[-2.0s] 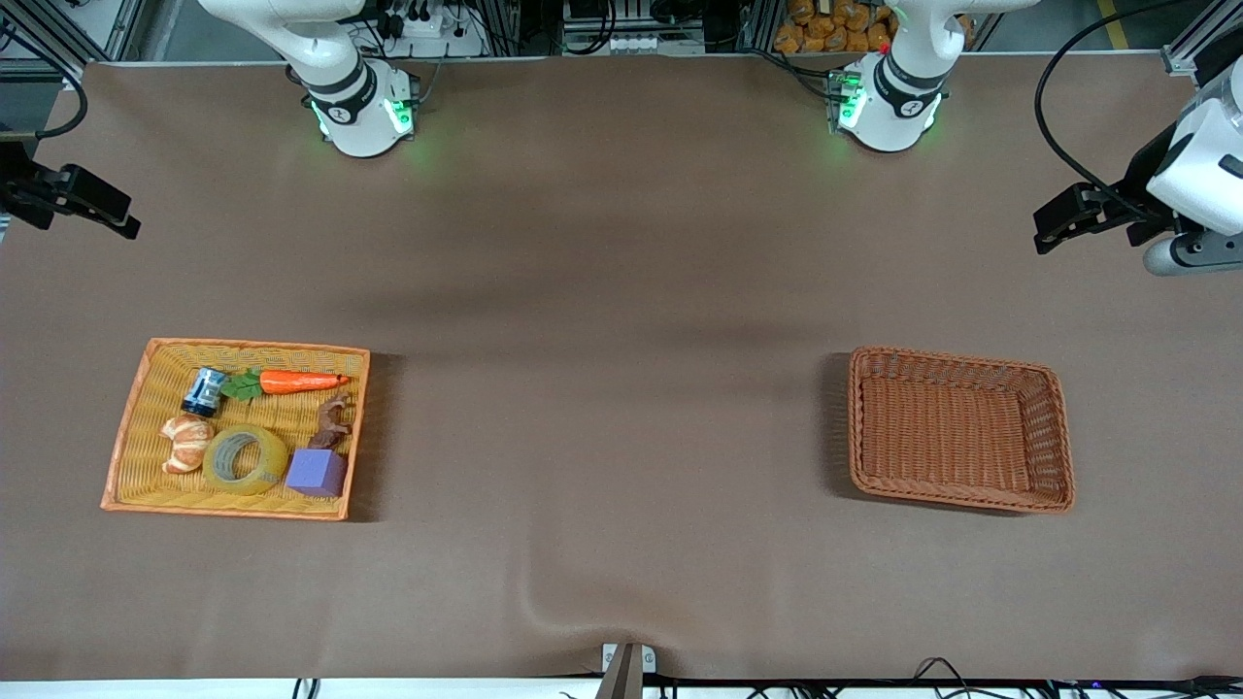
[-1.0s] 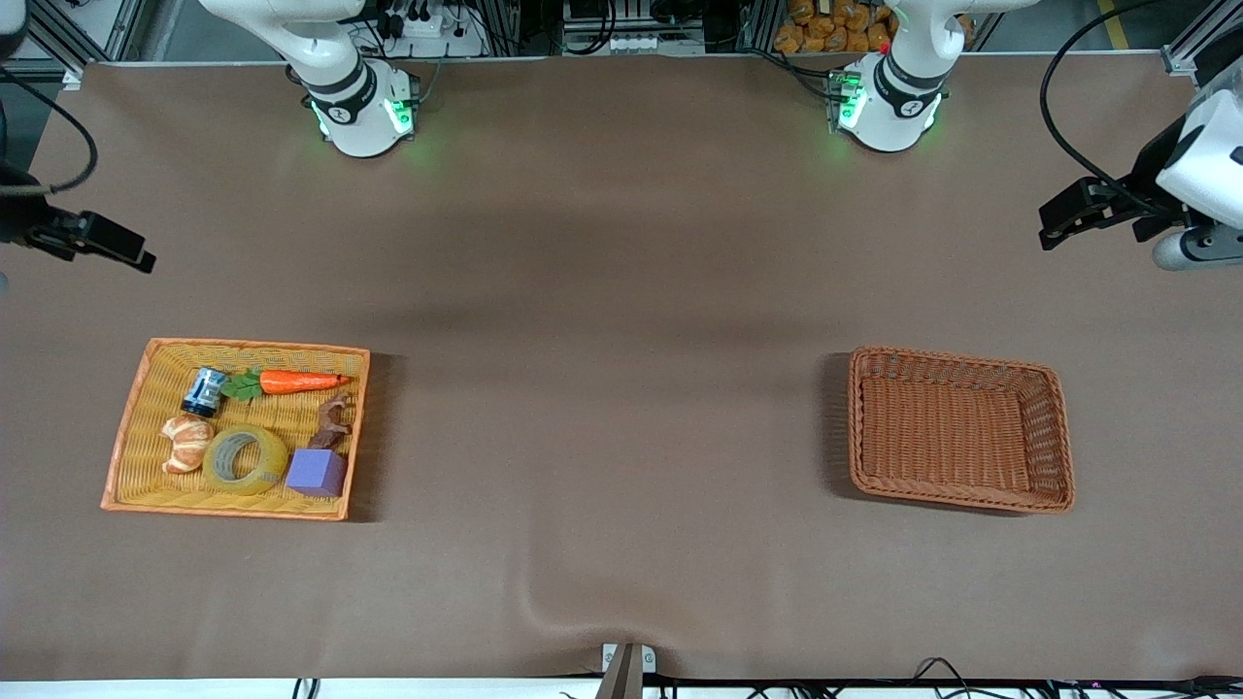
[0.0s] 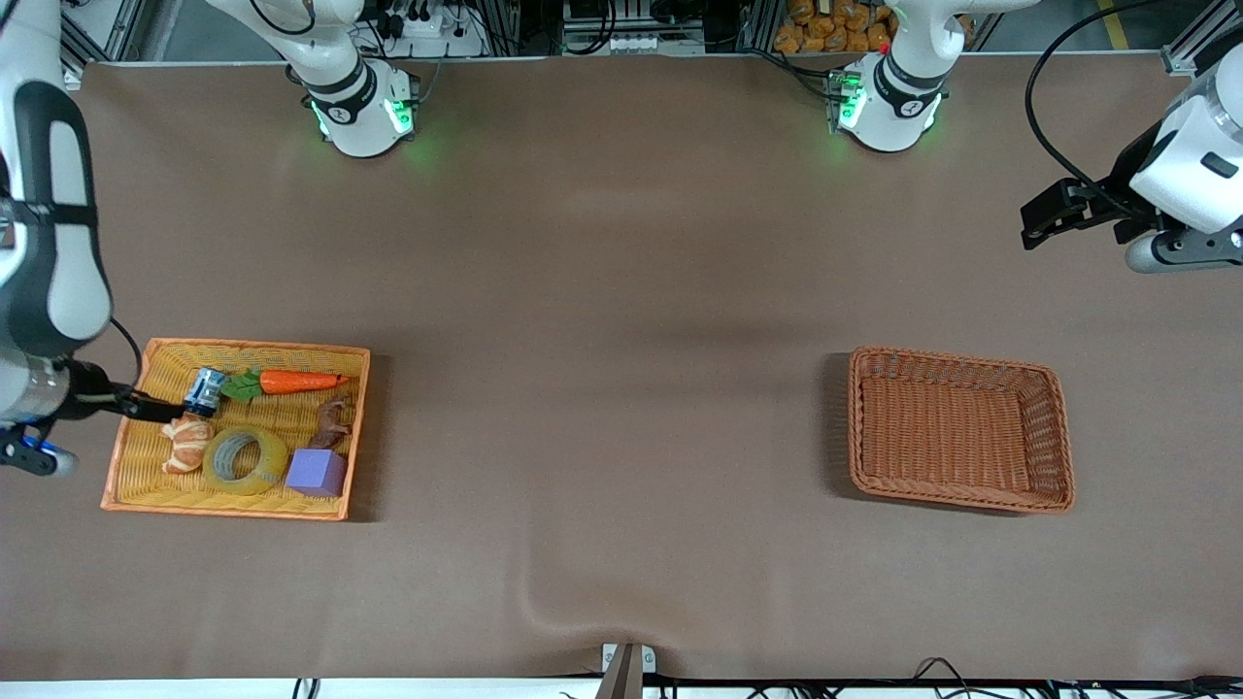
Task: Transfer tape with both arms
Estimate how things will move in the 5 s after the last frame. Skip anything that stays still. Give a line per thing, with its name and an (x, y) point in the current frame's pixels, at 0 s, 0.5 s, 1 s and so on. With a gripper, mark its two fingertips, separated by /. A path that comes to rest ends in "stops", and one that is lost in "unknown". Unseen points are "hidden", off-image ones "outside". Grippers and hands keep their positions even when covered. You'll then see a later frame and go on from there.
yellow tape roll: (245, 460) (245, 460) (245, 460) (245, 460) (245, 460) (250, 458) (257, 455) (241, 435) (300, 428) (436, 414) (572, 400)
robot's left gripper: (1029, 242)/(1113, 236) (1015, 247)/(1098, 242) (1018, 245)/(1101, 240) (1003, 240)/(1087, 237) (1003, 240)/(1087, 237) (1004, 240)/(1087, 236) (1004, 240)/(1087, 236) (1004, 240)/(1087, 236) (1007, 241)/(1090, 237) (1005, 247)/(1088, 243) (996, 269)/(1076, 266)
robot's right gripper: (126, 391)/(178, 410) (189, 457)/(239, 469) (191, 464)/(243, 468) (194, 462)/(246, 464) (193, 460)/(244, 460) (211, 458)/(253, 457) (228, 458)/(240, 458) (207, 436)/(219, 435) (257, 428)/(271, 428) (414, 408)/(427, 413) (551, 385)/(562, 390)

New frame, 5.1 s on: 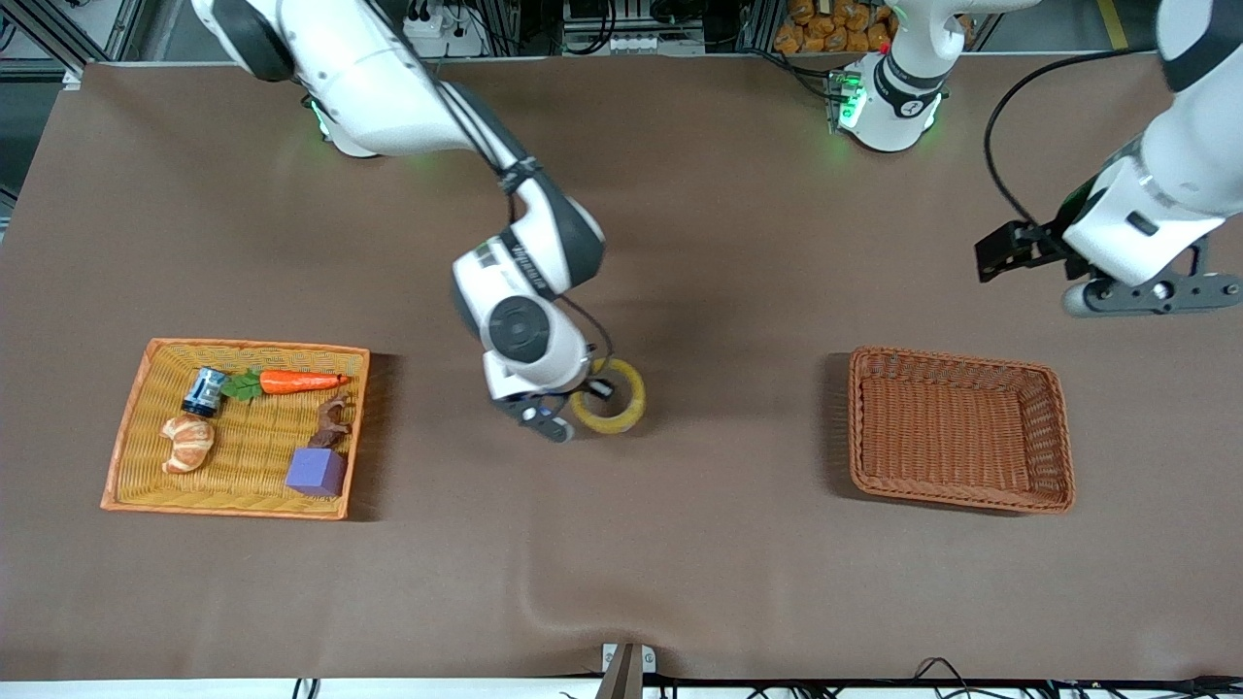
yellow tape roll: (608, 396) (630, 387) (643, 382) (643, 382) (643, 382) (643, 382) (661, 395) (761, 436) (950, 429) (970, 427) (973, 427)
robot's left gripper: (985, 275)/(1065, 271) (918, 292)/(993, 286) (864, 325)/(934, 323) (686, 360)/(744, 351) (665, 390)/(717, 381) (641, 384)/(688, 376) (658, 392)/(675, 389) (792, 432)/(805, 429) (1001, 427)/(1015, 427) (996, 435)/(1022, 435) (1076, 402)/(1152, 403)
robot's right gripper: (576, 378)/(587, 384) (607, 367)/(630, 380) (551, 371)/(600, 391) (429, 385)/(488, 397) (309, 386)/(370, 385) (207, 332)/(269, 324) (108, 289)/(175, 280) (33, 262)/(108, 260) (31, 260)/(107, 261) (30, 259)/(108, 261) (21, 242)/(104, 246)

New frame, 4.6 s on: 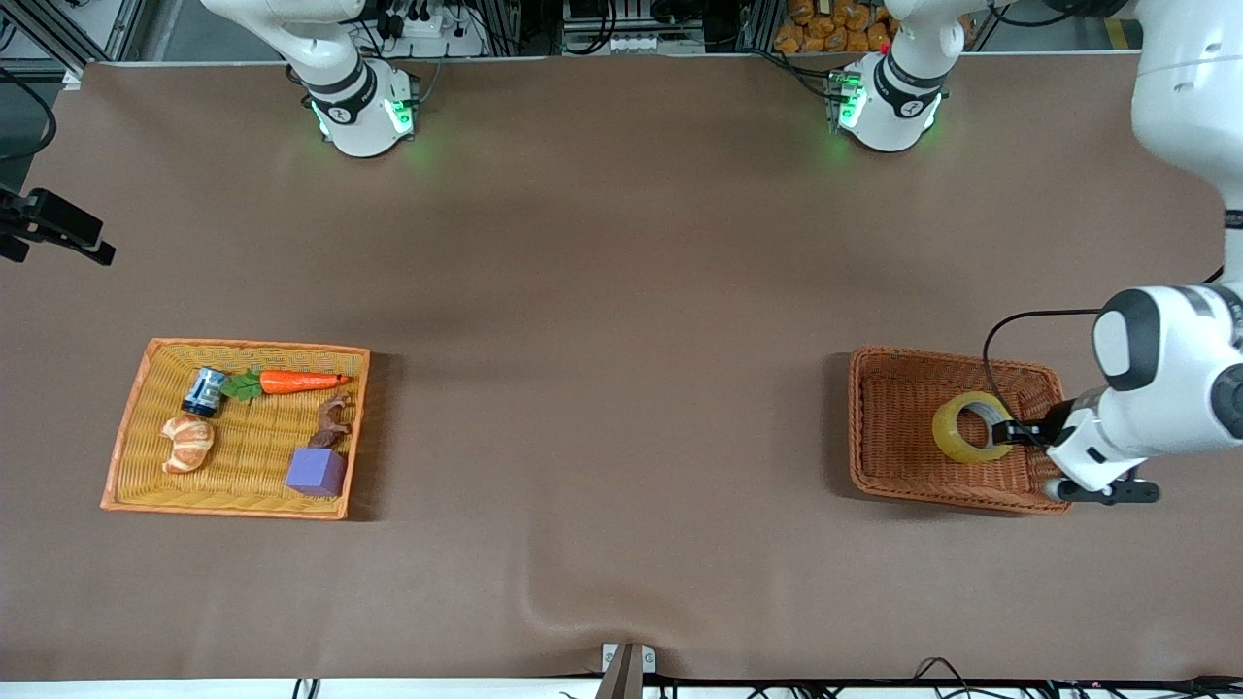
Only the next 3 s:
robot's left gripper: (999, 439)/(1033, 439) (1096, 372)/(1178, 372) (1136, 312)/(1226, 310) (1129, 282)/(1221, 282) (1106, 251)/(1193, 252) (1103, 238)/(1189, 239) (1097, 231)/(1183, 233)

